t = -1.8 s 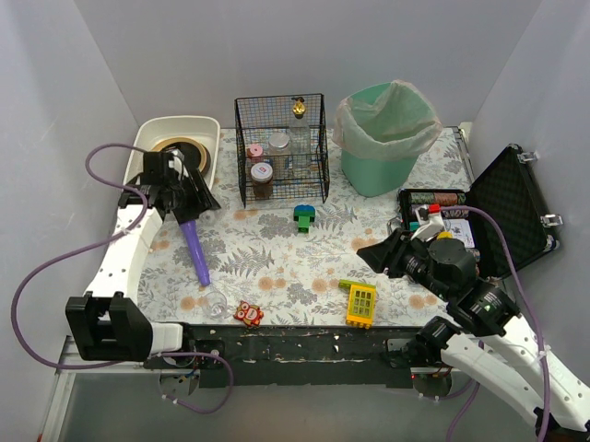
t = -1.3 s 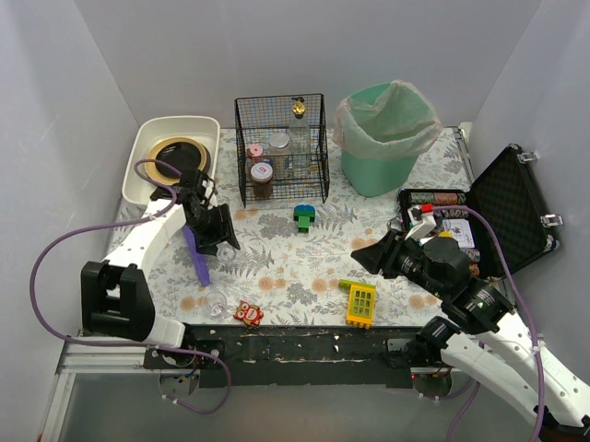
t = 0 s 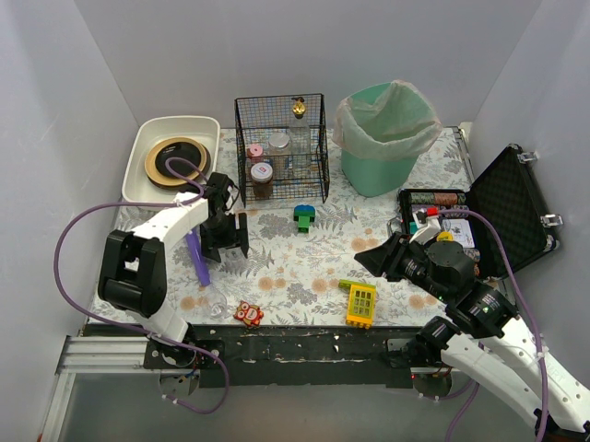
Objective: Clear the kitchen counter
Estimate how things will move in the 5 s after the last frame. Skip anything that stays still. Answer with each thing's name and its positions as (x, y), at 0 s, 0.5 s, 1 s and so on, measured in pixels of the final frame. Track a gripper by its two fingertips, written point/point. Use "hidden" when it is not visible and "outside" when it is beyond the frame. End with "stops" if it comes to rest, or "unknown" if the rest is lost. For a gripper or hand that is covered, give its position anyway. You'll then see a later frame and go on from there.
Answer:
small clear glass: (232, 261) (232, 261) (232, 261) (232, 261) (232, 261) (232, 257) hidden (195, 185) (193, 182) (191, 186) (188, 189)
robot's left gripper: (226, 261)/(249, 256) (223, 249)/(247, 244) (222, 251)/(250, 245) (225, 257)/(250, 252) (230, 255)/(250, 251) (232, 257)/(246, 254) (226, 223)/(241, 221) (184, 180)/(198, 175) (185, 178)/(198, 173) (191, 190)/(203, 186) (185, 194)/(197, 189)

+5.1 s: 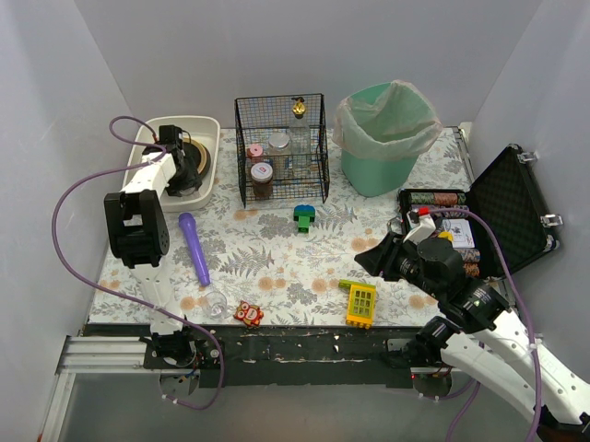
clear faceted tumbler: (215, 305) (215, 305) (215, 305) (215, 305) (215, 305) (215, 305) (215, 305) (218, 304) (232, 289) (261, 250) (264, 226)
robot's left gripper: (184, 194)/(197, 189) (180, 197)/(203, 188) (175, 186)/(203, 172) (197, 224)/(224, 209) (197, 248)/(224, 230) (197, 250)/(224, 233) (195, 254)/(223, 237) (195, 254)/(222, 237) (196, 254)/(223, 237) (232, 218)/(247, 204) (248, 211)/(255, 201)
robot's right gripper: (356, 256)/(367, 258) (356, 256)/(367, 258) (355, 257)/(366, 258) (347, 261)/(359, 262) (309, 279)/(320, 277) (240, 296)/(254, 290) (219, 298)/(233, 293) (222, 297)/(232, 294) (252, 290)/(252, 290) (277, 243)/(277, 243) (277, 227)/(277, 227)

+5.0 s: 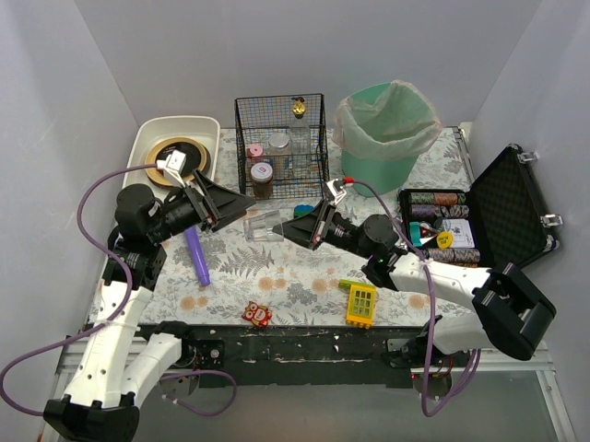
clear faceted tumbler: (264, 227) (272, 219) (273, 219) (273, 219) (272, 218) (258, 200) (201, 184) (152, 173) (147, 182) (147, 189) (147, 192)
robot's left gripper: (248, 211)/(255, 201) (257, 219)/(261, 213) (259, 219)/(262, 215) (261, 221)/(264, 217) (262, 220)/(264, 218) (243, 203)/(252, 199) (171, 197)/(182, 187) (139, 171)/(150, 160) (139, 182)/(150, 173) (141, 192)/(152, 184) (142, 190)/(153, 183)
robot's right gripper: (276, 227)/(276, 227) (282, 218)/(282, 218) (282, 219)/(282, 219) (282, 219)/(282, 219) (283, 218)/(282, 219) (319, 219)/(320, 225) (348, 232)/(358, 235) (354, 247)/(366, 249) (353, 256)/(366, 257) (354, 255)/(368, 256) (356, 255)/(371, 256)

